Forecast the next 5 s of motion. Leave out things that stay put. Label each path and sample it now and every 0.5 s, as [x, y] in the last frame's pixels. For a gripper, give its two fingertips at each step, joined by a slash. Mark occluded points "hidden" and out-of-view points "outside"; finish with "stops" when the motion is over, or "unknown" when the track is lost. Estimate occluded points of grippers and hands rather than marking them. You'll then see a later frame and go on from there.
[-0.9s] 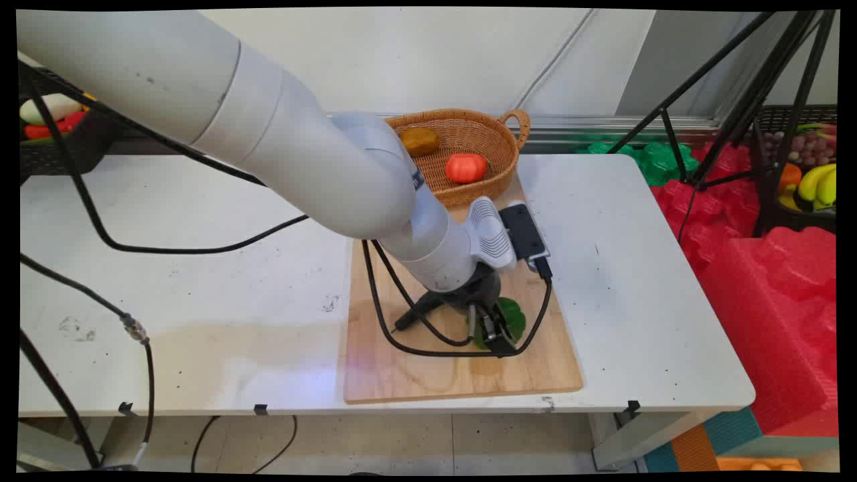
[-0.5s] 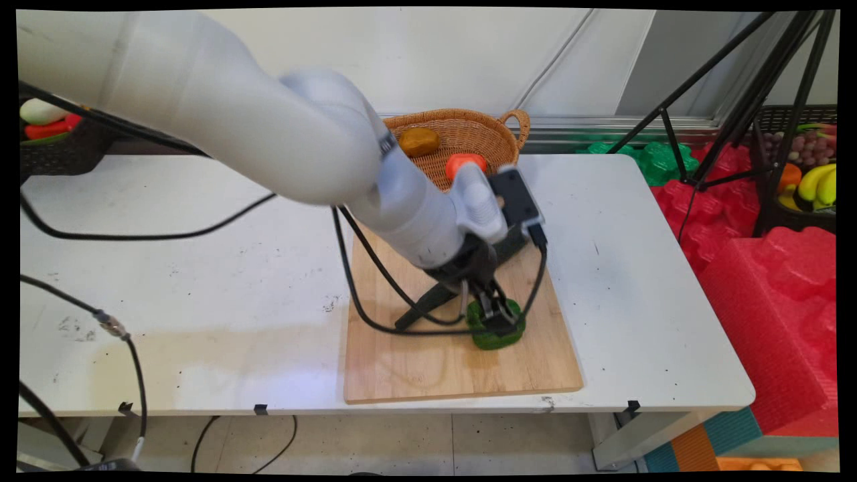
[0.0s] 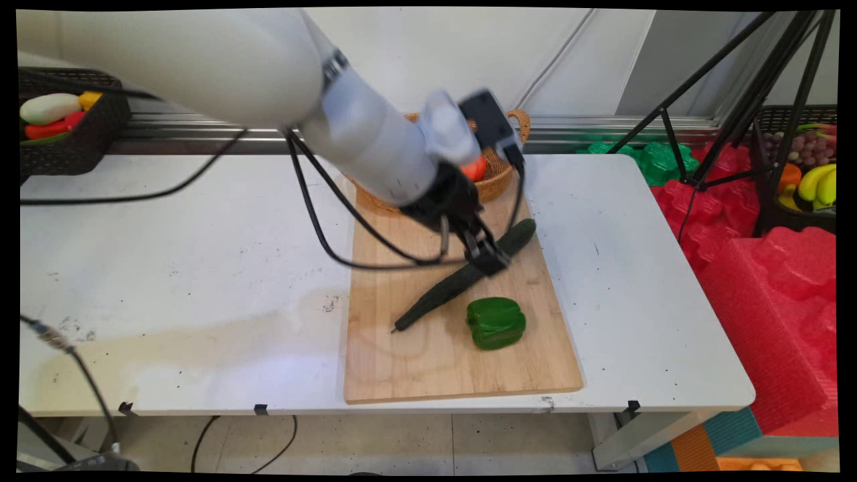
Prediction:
brown potato: hidden hidden [419, 141] [419, 141] [419, 141] [419, 141] [420, 139] [422, 132] [425, 126] [428, 118] [426, 129]
black robot gripper: [494, 272]/[486, 233] [461, 195]/[457, 164] [436, 152]/[434, 127] [425, 135]/[422, 112] [422, 138]/[418, 115] [424, 146]/[419, 123] [426, 151]/[420, 129] [427, 145]/[422, 124] [428, 139]/[424, 120] [428, 133]/[424, 113] [426, 145]/[422, 123]

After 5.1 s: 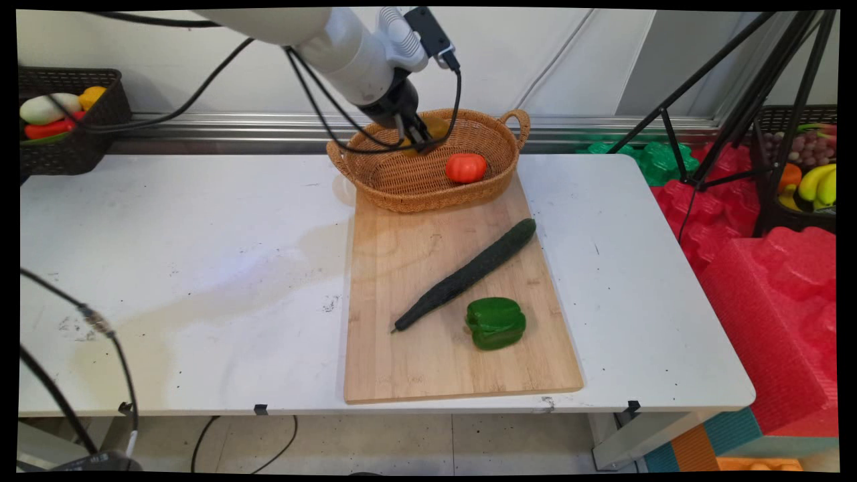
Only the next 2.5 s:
brown potato: [426, 131] [422, 179] [416, 216] [413, 238] [412, 254] [411, 265]
black robot gripper: [426, 147]/[422, 125] [418, 198]/[416, 170] [411, 234]/[407, 205] [408, 255]/[403, 226] [406, 271]/[402, 241] [406, 281]/[400, 252]

